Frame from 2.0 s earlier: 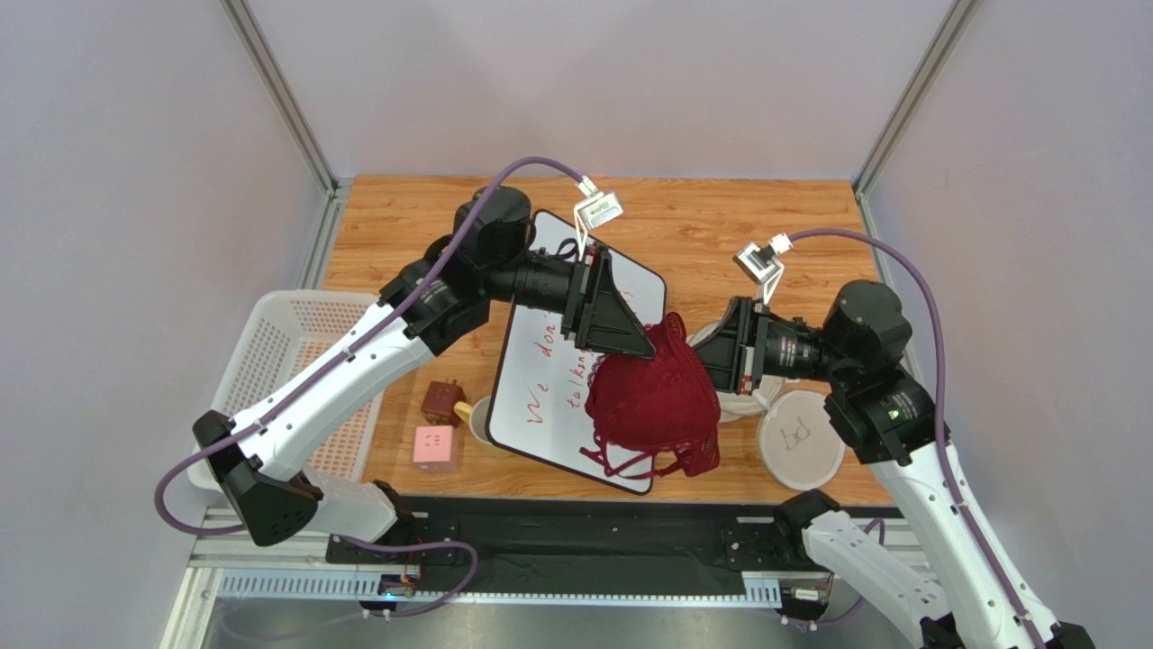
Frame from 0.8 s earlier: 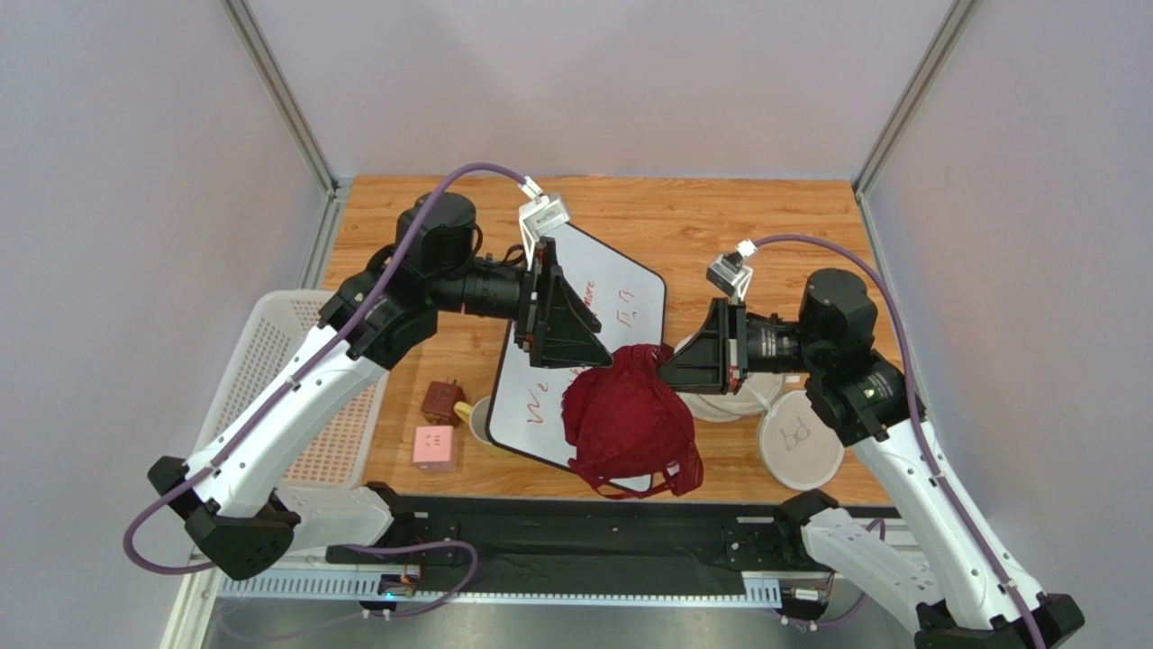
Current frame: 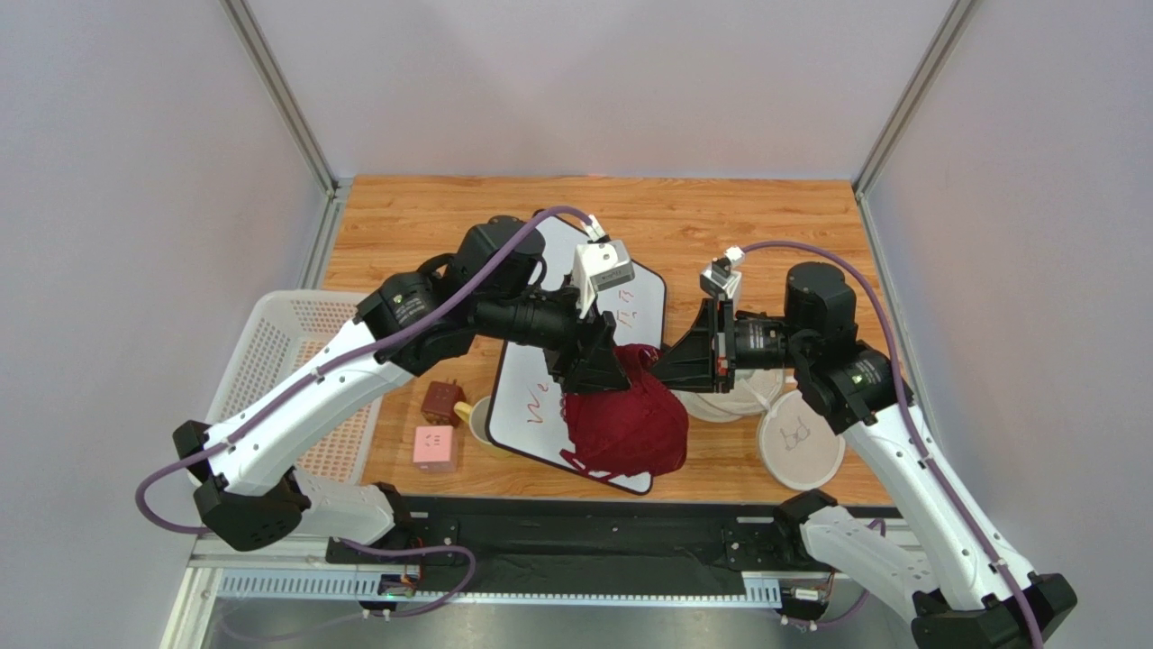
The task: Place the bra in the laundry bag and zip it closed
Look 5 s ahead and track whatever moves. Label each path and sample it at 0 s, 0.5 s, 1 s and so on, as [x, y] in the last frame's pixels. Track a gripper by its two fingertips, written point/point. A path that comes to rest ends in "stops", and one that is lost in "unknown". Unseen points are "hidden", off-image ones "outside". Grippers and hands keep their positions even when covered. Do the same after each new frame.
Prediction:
dark red bra: [625, 415] [628, 430] [609, 440] [614, 470] [607, 473] [608, 465] [605, 455] [608, 437] [607, 419] [592, 416] [590, 399]
robot's left gripper: [621, 356]/[631, 385] [626, 376]/[626, 376] [602, 405]/[602, 405] [606, 416]/[606, 416] [614, 416]/[614, 416] [615, 415]/[615, 415] [602, 408]/[593, 447] [616, 421]/[616, 458] [615, 442]/[615, 442] [598, 437]/[598, 437] [590, 415]/[590, 415]
robot's right gripper: [643, 377]/[643, 377] [647, 386]/[647, 387] [675, 391]/[702, 370] [667, 461]/[652, 411] [622, 499]/[611, 450] [604, 463]/[605, 444] [601, 450]/[602, 448] [601, 418]/[602, 418] [607, 407]/[610, 407] [656, 435]/[668, 393] [663, 451]/[664, 392]

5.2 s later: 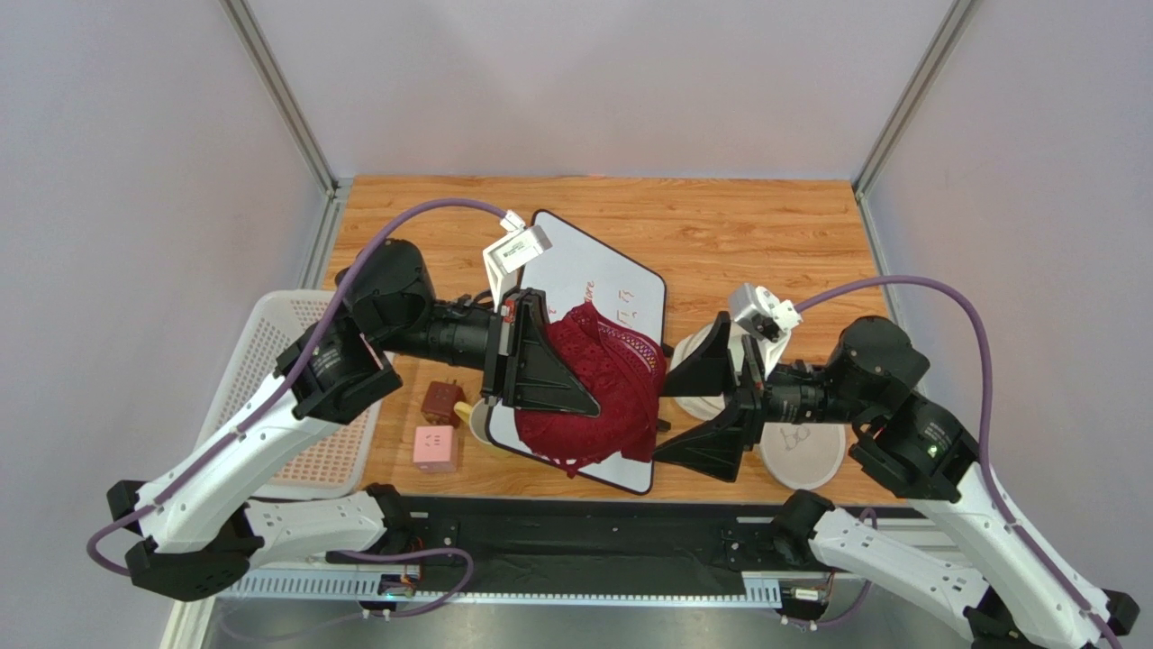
dark red bra: [593, 386] [599, 388] [594, 393] [608, 390] [632, 380] [636, 377] [650, 369] [636, 356] [613, 339] [596, 323] [584, 325]
robot's left gripper: [601, 405]/[601, 405] [607, 404]/[607, 404] [597, 413]/[597, 413] [617, 413]/[617, 413] [643, 399]/[643, 399] [646, 381]/[646, 397] [666, 378]/[664, 382] [654, 373]/[654, 373] [617, 340]/[617, 340] [608, 320]/[608, 320] [597, 342]/[597, 342]
robot's right gripper: [650, 450]/[648, 390] [633, 435]/[633, 401] [636, 427]/[636, 424] [602, 393]/[602, 393] [616, 372]/[616, 372] [614, 364]/[614, 364] [615, 359]/[615, 359] [632, 373]/[635, 362] [659, 409]/[673, 371] [681, 363]/[709, 370] [640, 307]/[638, 365]

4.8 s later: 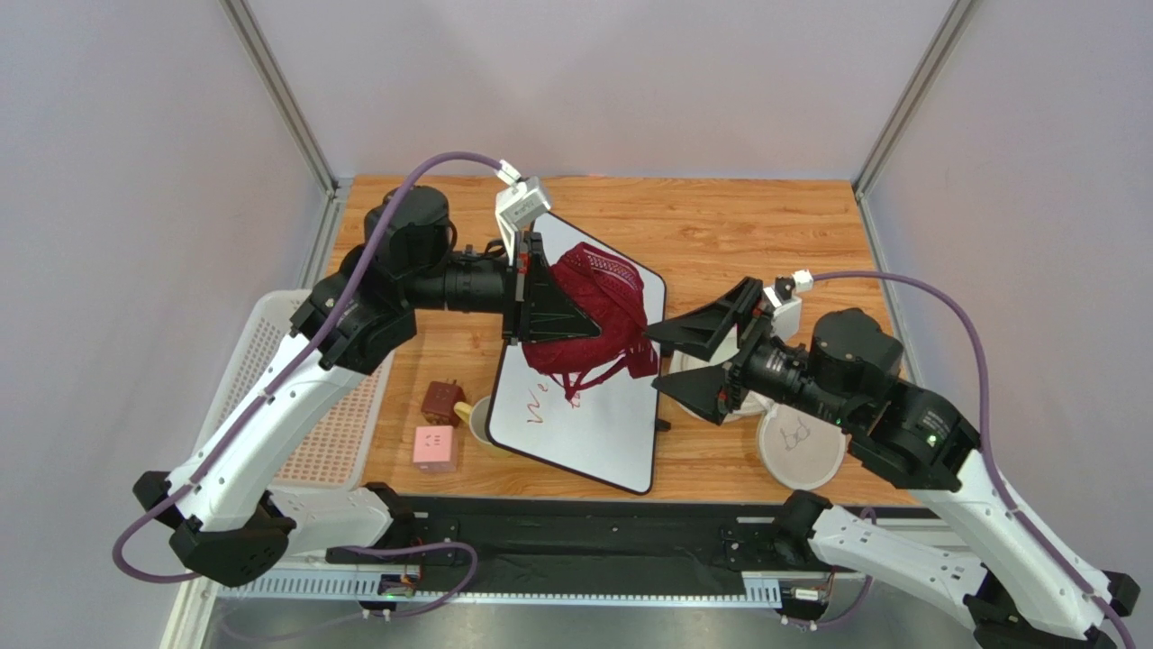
dark red bra: [589, 317] [577, 335] [576, 348] [580, 365] [585, 372] [590, 381] [599, 389] [662, 396] [758, 364] [784, 360] [768, 352]
robot's left gripper: [600, 327]/[600, 327] [586, 350]/[586, 350] [590, 370]/[590, 370] [588, 391]/[588, 391] [594, 391]/[594, 391] [606, 398]/[606, 398] [607, 408]/[607, 408] [585, 325]/[599, 340] [666, 328]/[675, 333] [691, 335]/[706, 345] [694, 337]/[706, 345]
robot's right gripper: [646, 329]/[654, 377] [645, 291]/[631, 353] [635, 282]/[618, 345] [628, 290]/[611, 336] [608, 341]/[602, 356] [608, 391]/[604, 372] [608, 396]/[608, 396] [661, 416]/[661, 416] [769, 356]/[770, 356] [787, 349]/[788, 349] [757, 344]/[757, 344]

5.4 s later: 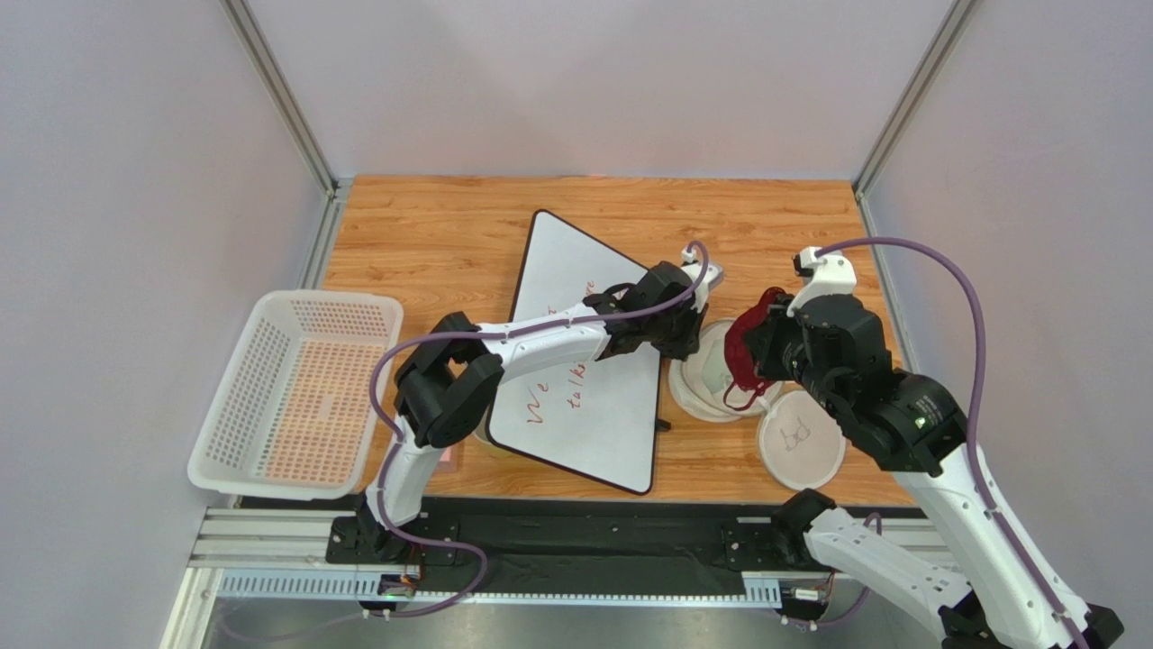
dark red bra: [757, 346] [740, 362] [737, 373] [741, 389] [739, 397] [734, 406] [732, 413] [731, 400] [730, 396] [729, 394] [728, 387]
robot's left gripper: [697, 349]/[697, 349] [700, 355]/[700, 355] [718, 355]/[718, 355] [724, 354]/[724, 354] [711, 361]/[711, 361] [705, 367]/[705, 367] [702, 369]/[702, 369] [701, 369]/[701, 369] [701, 369]/[701, 369] [701, 376]/[701, 376] [700, 379]/[700, 379]
robot's right gripper: [751, 336]/[751, 336] [729, 351]/[729, 351] [733, 363]/[734, 363] [728, 376]/[729, 376] [701, 379]/[721, 376] [680, 375]/[723, 371] [695, 392]/[732, 394] [698, 449]/[738, 463] [711, 446]/[735, 459] [735, 424]/[735, 424] [723, 399]/[723, 399]

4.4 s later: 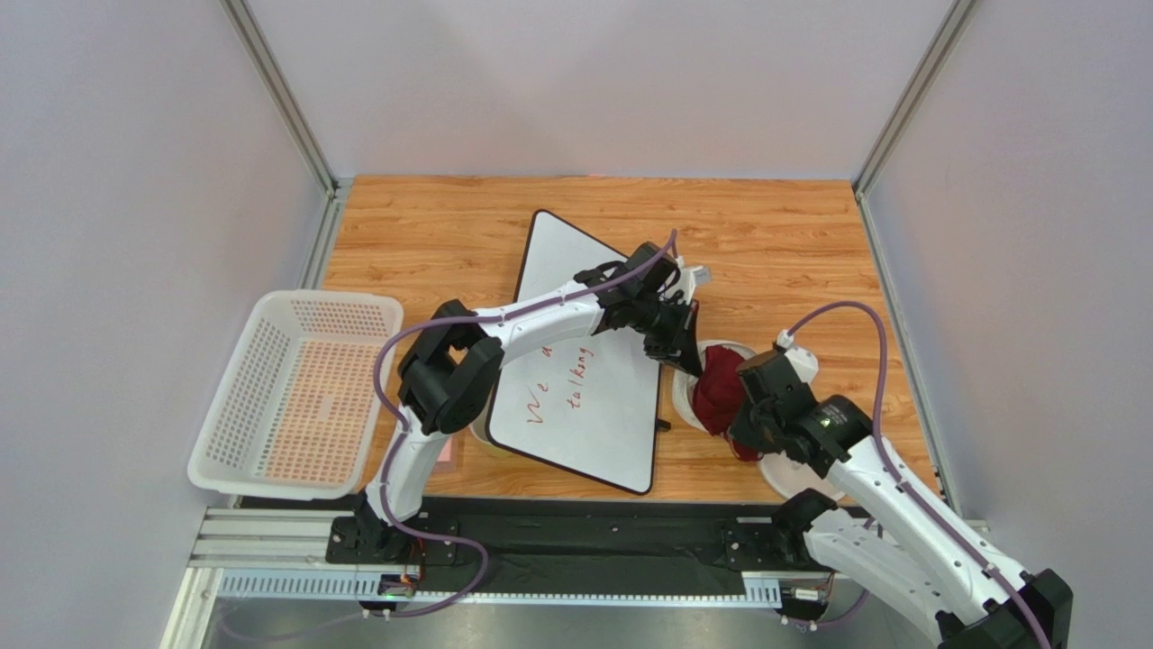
dark red bra: [730, 395] [728, 388] [727, 378] [727, 367] [729, 363] [733, 368] stops
round white mesh laundry bag: [762, 418] [762, 416] [756, 401] [745, 384] [739, 374] stops
robot's right gripper: [734, 429]/[734, 429] [725, 401]/[725, 401] [708, 385]/[708, 385] [713, 376]/[713, 376] [701, 380]/[718, 387] [714, 362]/[738, 373] [699, 343]/[699, 343] [686, 343]/[697, 349] [787, 327]/[827, 366] [804, 396]/[828, 431] [808, 406]/[823, 427]

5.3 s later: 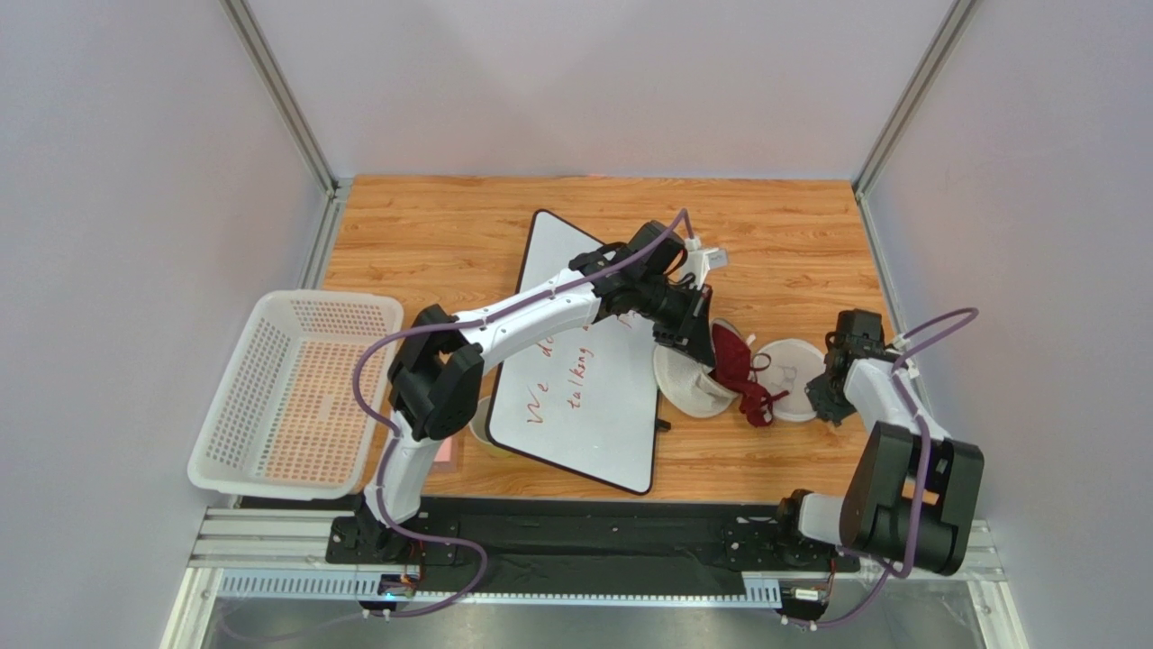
dark red bra: [739, 371] [734, 385] [728, 390] [728, 393] [730, 379] [732, 365] stops
round white mesh laundry bag: [739, 373] [749, 375] [753, 377] [759, 380] [772, 366] stops
robot's left gripper: [715, 366]/[715, 366] [709, 364]/[711, 364] [681, 329]/[685, 330] [742, 388]/[742, 388] [718, 376]/[718, 376] [711, 360]/[718, 362] [690, 303]/[701, 307] [691, 333]/[703, 337] [683, 343]/[699, 348] [693, 345]/[695, 346] [699, 350]/[699, 350]
robot's right gripper: [821, 410]/[822, 411] [847, 402]/[847, 402] [842, 406]/[842, 406] [845, 394]/[845, 394] [842, 379]/[842, 379] [842, 384]/[842, 384] [839, 384]/[839, 384] [835, 382]/[835, 382] [837, 379]/[837, 379] [837, 376]/[837, 376] [864, 359]/[864, 359]

